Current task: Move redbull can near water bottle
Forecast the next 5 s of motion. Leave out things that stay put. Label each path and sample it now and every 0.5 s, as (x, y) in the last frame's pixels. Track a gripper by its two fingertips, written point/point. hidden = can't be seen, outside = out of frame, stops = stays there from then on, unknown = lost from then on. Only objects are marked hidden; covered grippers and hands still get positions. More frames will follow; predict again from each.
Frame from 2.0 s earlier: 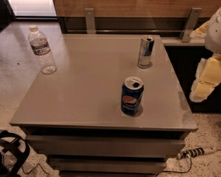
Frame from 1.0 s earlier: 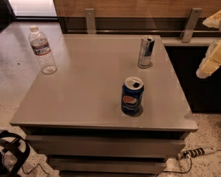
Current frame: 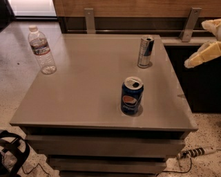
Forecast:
robot gripper: (186, 65)/(202, 24) (175, 63)/(195, 25) (172, 62)/(191, 24) (168, 61)/(186, 26) (161, 62)/(179, 31) (154, 63)/(171, 36) (151, 65)/(166, 40) (149, 65)/(164, 41) (148, 64)/(163, 40) (145, 60)/(157, 42) (142, 56)/(152, 44)

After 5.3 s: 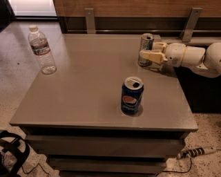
Red Bull can: (146, 50) (144, 50) (143, 49) (141, 47) (133, 44) (123, 41) (110, 40) (99, 41) (94, 42) (90, 45) (83, 47)
robot gripper: (141, 54)/(148, 45) (140, 54)/(147, 46) (138, 53)/(146, 45) (136, 51)/(143, 43) (128, 48)/(135, 39) (117, 46)/(125, 37) (104, 45)/(112, 35) (94, 45)/(102, 36) (88, 47)/(96, 37) (84, 49)/(92, 39) (78, 52)/(85, 42)

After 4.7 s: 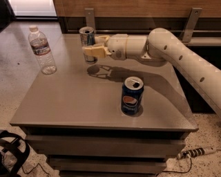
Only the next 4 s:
Red Bull can: (89, 45) (80, 48) (73, 52) (69, 56) (66, 59) (64, 60) stops
robot gripper: (83, 50)/(90, 40) (75, 53)/(82, 43) (69, 56)/(75, 46) (64, 59)/(70, 49) (61, 62)/(67, 52) (59, 63)/(66, 53) (58, 64)/(65, 53) (57, 70)/(68, 50) (56, 76)/(71, 47)

